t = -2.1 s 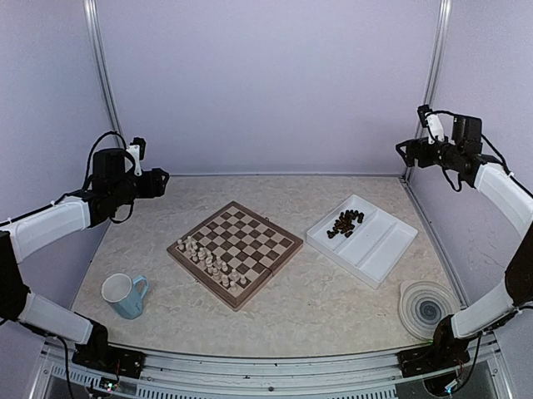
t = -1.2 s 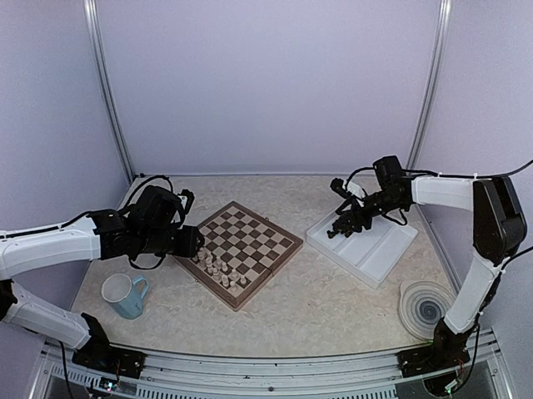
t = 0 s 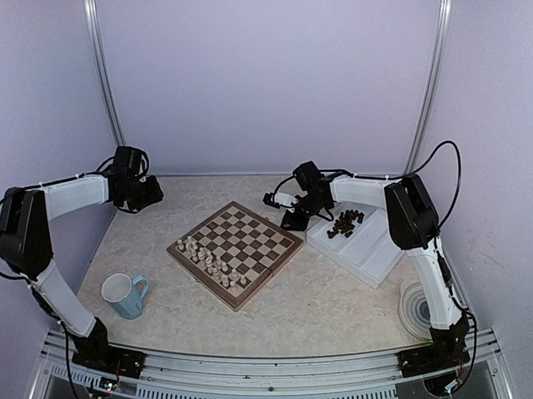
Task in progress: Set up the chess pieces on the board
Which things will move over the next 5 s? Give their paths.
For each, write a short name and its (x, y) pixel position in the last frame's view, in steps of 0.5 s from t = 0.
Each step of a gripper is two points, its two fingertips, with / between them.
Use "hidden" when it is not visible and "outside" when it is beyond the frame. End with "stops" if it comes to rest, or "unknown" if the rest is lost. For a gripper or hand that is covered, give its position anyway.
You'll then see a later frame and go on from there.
wooden chessboard with white pieces: (235, 254) (224, 262) (218, 263) (217, 263) (217, 263) (217, 263) (217, 263) (218, 272) (219, 282) (217, 288) (217, 288)
white divided tray: (361, 240) (361, 240) (361, 240) (361, 240) (361, 241) (355, 248) (350, 257) stops
dark chess piece: (361, 218) hidden hidden hidden hidden hidden (325, 239) stops
dark chess piece: (349, 216) hidden hidden hidden hidden hidden (316, 242) stops
dark chess piece: (346, 224) hidden hidden hidden hidden hidden (321, 252) stops
robot's left gripper: (152, 200)/(162, 195) (189, 181)/(198, 178) (215, 210)/(224, 208) (215, 209)/(225, 208) (217, 194)/(228, 194) (222, 198)/(233, 197) (222, 212)/(232, 212) (219, 220)/(228, 219) (232, 235)/(240, 236) (243, 218)/(255, 222) (240, 197)/(253, 202)
robot's right gripper: (282, 230)/(284, 224) (277, 257)/(278, 250) (279, 266)/(280, 258) (321, 249)/(327, 235) (323, 258)/(326, 250) (323, 284)/(322, 276) (338, 304)/(335, 297) (323, 272)/(319, 255) (329, 233)/(329, 221) (330, 233)/(332, 225) (329, 239)/(333, 231)

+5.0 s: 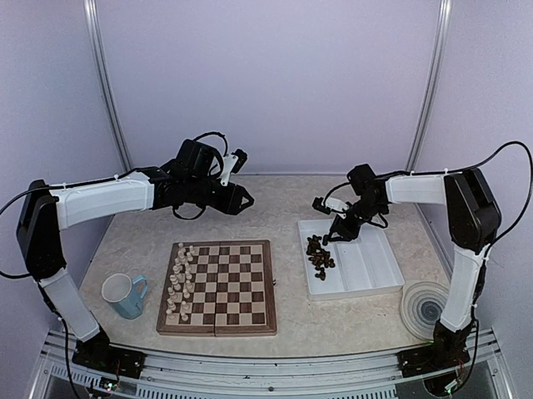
dark chess piece: (325, 240) (324, 240) (321, 236) (307, 227) (266, 283) (263, 292) (261, 300) (258, 305) stops
robot's left gripper: (240, 197)/(253, 202) (241, 198)/(253, 203) (243, 199)/(255, 204) (238, 197)/(251, 201) (226, 189)/(239, 191) (224, 186)/(238, 188) (224, 186)/(238, 188) (224, 186)/(238, 188) (224, 187)/(237, 189) (224, 187)/(238, 190) (225, 192)/(238, 195)
robot's right gripper: (329, 239)/(333, 231) (324, 239)/(326, 235) (323, 238)/(324, 236) (307, 219)/(307, 217) (266, 290)/(265, 288) (260, 304)/(260, 301) (260, 305)/(258, 299) (259, 307)/(258, 303) (259, 309)/(256, 301) (271, 308)/(266, 296) (325, 248)/(326, 240)

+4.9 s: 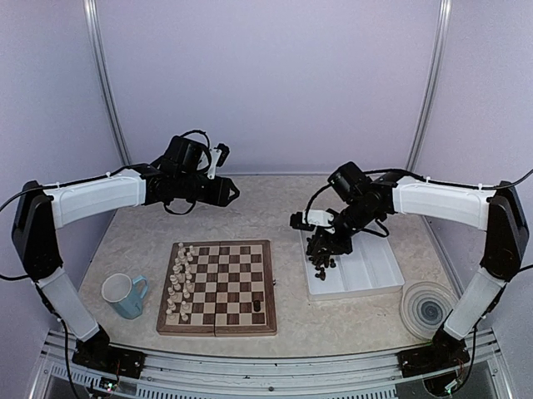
dark chess piece: (316, 244) (316, 244) (317, 243) (319, 243) (321, 237) (319, 230) (319, 230) (319, 231) (319, 231) (293, 213) (260, 242)
dark chess piece: (321, 254) (321, 254) (322, 253) (323, 252) (324, 253) (324, 253) (324, 253) (324, 253) (324, 253) (328, 244) (330, 250)
robot's left gripper: (225, 191)/(238, 194) (225, 194)/(239, 197) (227, 195)/(241, 198) (230, 197)/(244, 200) (269, 223)/(278, 231) (294, 224)/(303, 228) (305, 222)/(308, 220) (306, 226)/(308, 224) (307, 228)/(308, 227) (287, 212)/(289, 211) (256, 236)/(259, 238)
robot's right gripper: (313, 256)/(313, 246) (329, 254)/(331, 247) (321, 255)/(324, 247) (323, 251)/(324, 248) (328, 235)/(329, 232) (331, 238)/(331, 234) (332, 239)/(332, 236) (332, 239)/(332, 236) (332, 239)/(332, 236) (334, 249)/(335, 245) (336, 255)/(336, 251)

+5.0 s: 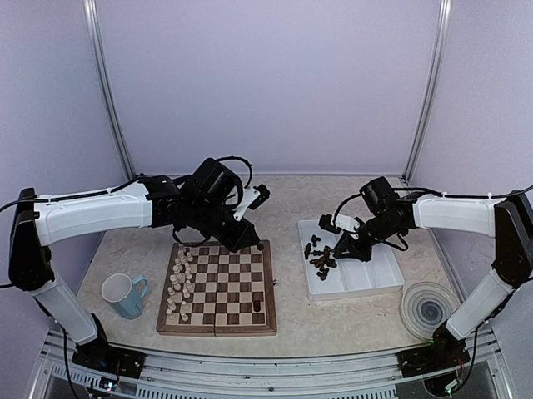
dark chess piece: (258, 244) (257, 277) (257, 289) (256, 293) stops
dark chess piece: (330, 250) (330, 251) (330, 252) (330, 252) (330, 253) (326, 243) (317, 223) (314, 223) (313, 227) (314, 228) (319, 192)
robot's left gripper: (254, 240)/(257, 242) (254, 276)/(256, 279) (257, 284)/(259, 287) (255, 288)/(257, 292) (256, 287)/(261, 295) (261, 252)/(273, 265) (287, 209)/(298, 210) (297, 222)/(306, 222) (303, 229)/(308, 229) (306, 230)/(308, 230) (310, 191)/(312, 190)
robot's right gripper: (336, 255)/(336, 251) (336, 256)/(337, 252) (336, 257)/(337, 253) (336, 257)/(337, 254) (336, 258)/(337, 254) (335, 254)/(336, 250) (318, 230)/(318, 225) (315, 229)/(315, 224) (314, 233)/(313, 228) (314, 238)/(313, 229) (344, 173)/(344, 165)

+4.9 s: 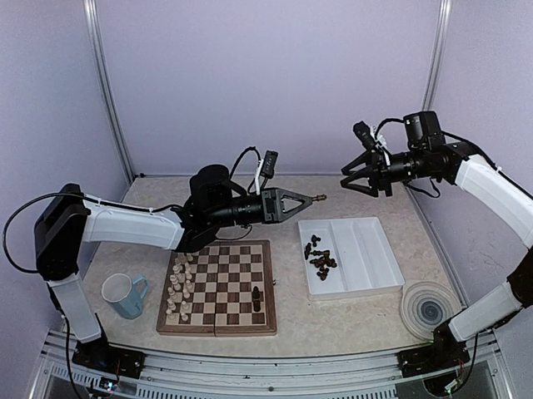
dark chess piece: (318, 198) (321, 178) (322, 176) (322, 176) (321, 177) (314, 182) (276, 216) (255, 255) (254, 263) (256, 273) (256, 273)
robot's left gripper: (309, 202)/(310, 201) (312, 183)/(313, 181) (314, 182)/(316, 180) (316, 182)/(317, 181) (313, 187)/(318, 182) (242, 152)/(253, 149) (202, 162)/(217, 161) (188, 163)/(203, 161) stops
robot's right gripper: (341, 184)/(342, 173) (340, 168)/(337, 166) (330, 173)/(327, 172) (325, 175)/(324, 174) (325, 174)/(324, 173) (322, 176)/(322, 174) (280, 210)/(281, 207) (252, 254)/(252, 251) (255, 260)/(255, 257) (255, 274)/(255, 269) (259, 275)/(257, 258)

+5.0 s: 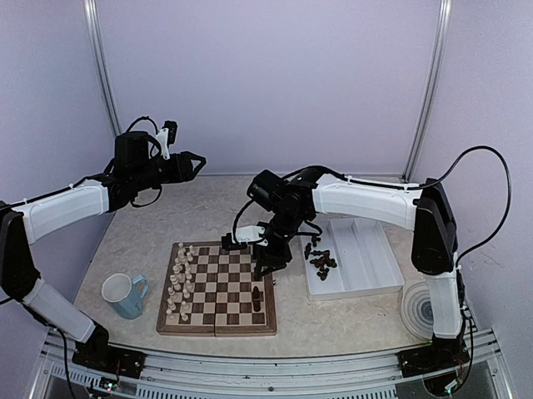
robot's left gripper: (189, 162)/(204, 161) (189, 163)/(204, 161) (190, 163)/(205, 161) (190, 163)/(205, 161) (190, 163)/(205, 161) (191, 164)/(206, 162) (191, 164)/(206, 162) (191, 164)/(206, 163) (192, 164)/(207, 163) (191, 166)/(207, 165) (225, 167)/(242, 172)
robot's right gripper: (259, 275)/(257, 258) (260, 271)/(258, 257) (259, 273)/(257, 262) (256, 272)/(255, 265) (256, 274)/(255, 265) (256, 273)/(255, 268) (256, 272)/(255, 268) (255, 273)/(255, 269) (256, 275)/(254, 266) (259, 258)/(257, 244) (323, 246)/(325, 238)

